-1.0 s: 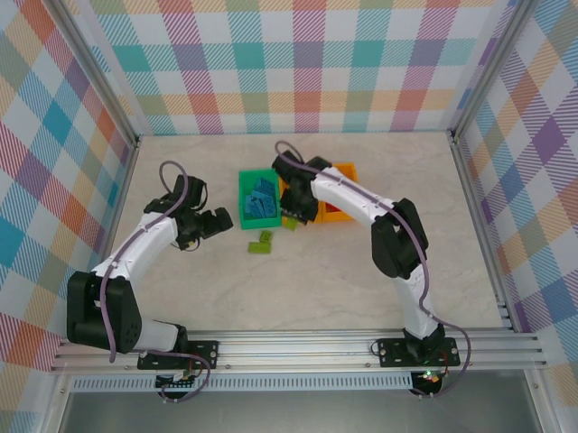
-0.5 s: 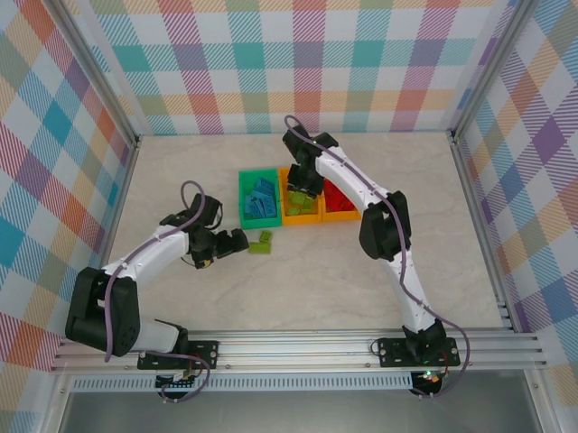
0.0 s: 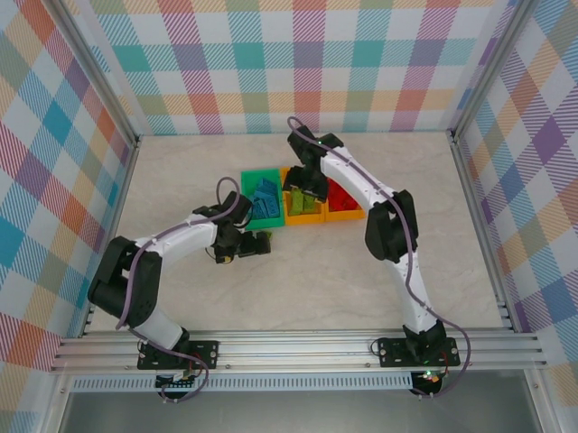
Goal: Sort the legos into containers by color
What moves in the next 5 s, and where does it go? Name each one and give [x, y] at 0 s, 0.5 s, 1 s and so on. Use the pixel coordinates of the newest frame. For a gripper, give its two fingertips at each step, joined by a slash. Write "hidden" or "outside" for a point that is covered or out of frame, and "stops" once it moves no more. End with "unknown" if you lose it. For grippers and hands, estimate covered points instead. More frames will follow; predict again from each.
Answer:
long lime green lego brick: hidden [260, 248] [260, 250] [256, 252] [242, 256] [242, 256] [242, 256] [242, 256] [242, 250] [250, 238] [271, 219]
robot's left gripper: [234, 258]/[264, 252] [245, 249]/[275, 247] [251, 249]/[271, 249] [253, 251]/[269, 252] [265, 222]/[282, 221] [242, 254]/[261, 250] [239, 261]/[258, 254] [234, 266]/[252, 258] [240, 259]/[249, 256] [255, 210]/[264, 207] [295, 188]/[308, 185]
robot's right gripper: [292, 191]/[314, 198] [306, 186]/[331, 194] [333, 181]/[359, 193] [348, 178]/[372, 192] [346, 176]/[369, 188] [347, 169]/[370, 182] [352, 168]/[375, 181] [353, 171]/[375, 184] [353, 171]/[375, 185] [351, 173]/[372, 186] [352, 187]/[367, 196]

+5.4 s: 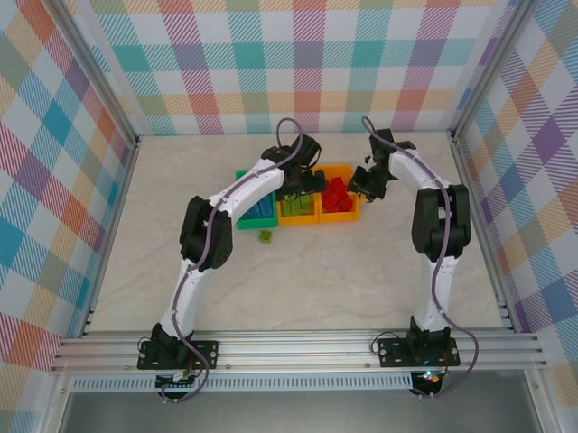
lime green lego brick: [294, 205] [295, 180] [295, 180] [295, 180] [295, 181] [294, 185] hidden [295, 198] stops
small square lime green lego: [266, 236] [266, 236] [266, 236] hidden hidden hidden hidden [295, 187] stops
green bin with blue legos: [256, 199] [261, 163] [261, 163] [261, 163] [261, 164] [262, 166] [263, 170] [259, 183] [257, 188] stops
orange bin with green legos: [297, 196] [298, 175] [298, 175] [298, 175] [298, 175] [299, 177] [301, 181] [298, 188] stops
robot's left gripper: [288, 194]/[317, 188] [253, 207]/[284, 200] [256, 235]/[283, 233] [261, 240]/[279, 239] [271, 226]/[280, 226] [288, 178]/[297, 177] [284, 187]/[310, 184] [255, 179]/[286, 174] [194, 200]/[227, 194] [172, 226]/[204, 218] [182, 218]/[214, 215]
robot's right gripper: [351, 194]/[358, 198] [344, 193]/[351, 197] [345, 193]/[353, 197] [345, 193]/[353, 197] [345, 193]/[353, 197] [347, 198]/[354, 201] [351, 199]/[355, 200] [339, 188]/[366, 193] [375, 196]/[405, 198] [384, 215]/[413, 217] [384, 206]/[414, 207]

